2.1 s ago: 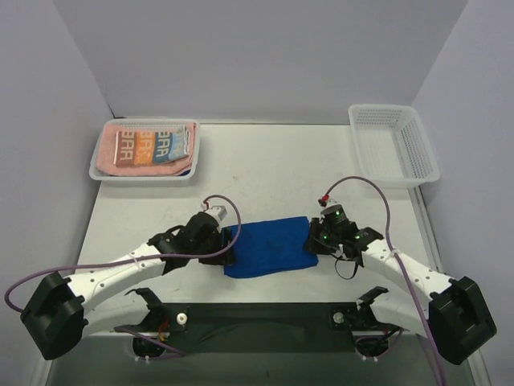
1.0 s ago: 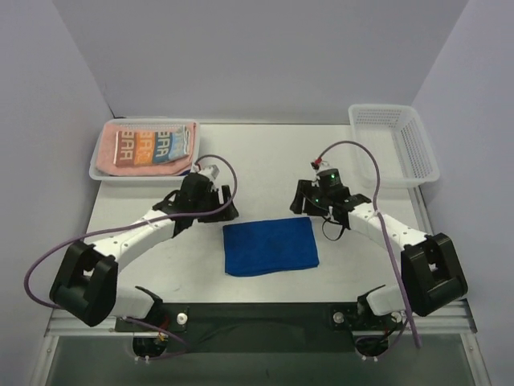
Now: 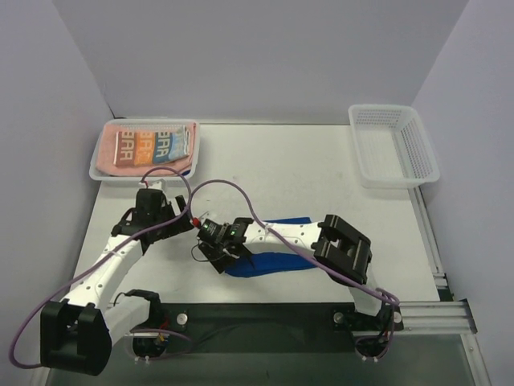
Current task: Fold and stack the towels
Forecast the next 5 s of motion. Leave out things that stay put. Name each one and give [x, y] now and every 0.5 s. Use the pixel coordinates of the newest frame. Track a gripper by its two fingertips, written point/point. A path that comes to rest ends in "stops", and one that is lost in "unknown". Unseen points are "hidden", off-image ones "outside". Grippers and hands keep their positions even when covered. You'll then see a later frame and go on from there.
blue towel: [270, 247] [271, 247] [273, 244] [267, 246] [266, 247] [265, 248] [249, 219] [230, 180] [206, 135] [189, 126] [178, 119]
robot's left gripper: [170, 232]/[194, 223] [170, 234]/[195, 224] [203, 243]/[222, 231] [219, 247]/[238, 234] [228, 245]/[239, 235] [231, 242]/[231, 242] [223, 205]/[224, 205] [223, 160]/[224, 159] [201, 109]/[202, 108] [178, 102]/[179, 101] [170, 93]/[170, 92]
robot's right gripper: [219, 265]/[231, 255] [230, 258]/[230, 258] [235, 250]/[236, 249] [230, 248]/[230, 248] [229, 250]/[230, 250] [226, 252]/[239, 246] [260, 237]/[278, 229] [290, 234]/[309, 230] stops

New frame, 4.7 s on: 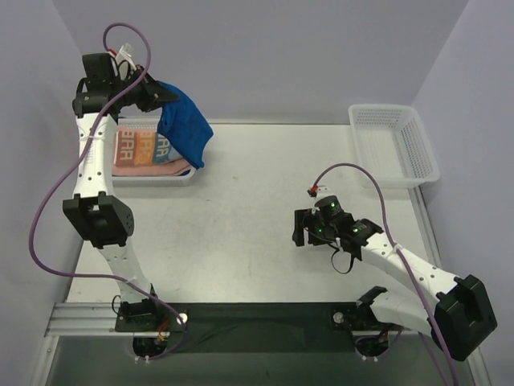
blue towel: [185, 124] [173, 115] [173, 118] [168, 127] [164, 136] [160, 144] [156, 147] [153, 149] stops
robot's left gripper: [176, 97]/[176, 96] [166, 88]/[166, 87] [163, 90]/[163, 89] [155, 94]/[155, 93] [145, 103]/[146, 102] [144, 124]/[144, 123] [131, 138]/[132, 138] [120, 143]/[128, 140] [88, 140]/[114, 130] [85, 151]/[112, 137] [147, 171]/[174, 163]
robot's right gripper: [293, 236]/[311, 233] [293, 234]/[311, 231] [293, 234]/[312, 230] [293, 232]/[311, 229] [292, 232]/[310, 229] [290, 232]/[308, 228] [290, 232]/[307, 228] [289, 233]/[307, 229] [290, 232]/[308, 228] [308, 215]/[330, 212] [333, 218]/[363, 219]

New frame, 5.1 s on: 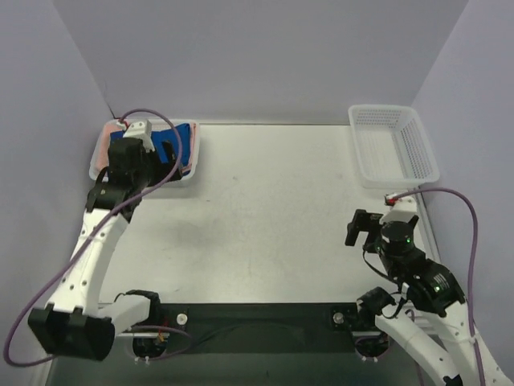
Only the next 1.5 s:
robot's left gripper: [153, 170]/[181, 164] [106, 230]/[136, 221] [98, 261]/[127, 249] [87, 269]/[116, 256]
robot's right gripper: [345, 220]/[377, 222] [384, 229]/[416, 236] [402, 241]/[435, 246] [397, 241]/[429, 243]

